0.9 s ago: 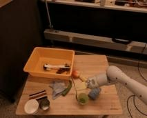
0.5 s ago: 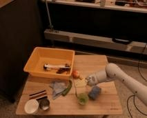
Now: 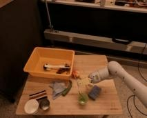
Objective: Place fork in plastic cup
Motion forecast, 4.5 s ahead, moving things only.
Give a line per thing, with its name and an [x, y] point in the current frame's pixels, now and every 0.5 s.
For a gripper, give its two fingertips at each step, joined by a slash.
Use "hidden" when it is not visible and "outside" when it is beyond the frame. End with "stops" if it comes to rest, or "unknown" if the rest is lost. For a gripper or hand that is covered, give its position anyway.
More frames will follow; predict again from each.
metal fork: [78, 84] [81, 85] [80, 89] [79, 90] [78, 91] [78, 90] [78, 89] [78, 88] [78, 89] [77, 91]
robot's right gripper: [77, 83]/[77, 83] [80, 85]/[80, 84] [79, 88]/[79, 87] [78, 89]/[78, 88] [77, 89]/[76, 88] [79, 87]/[78, 86] [78, 88]/[78, 87] [79, 89]/[78, 88] [81, 92]/[77, 89] [83, 94]/[76, 88]

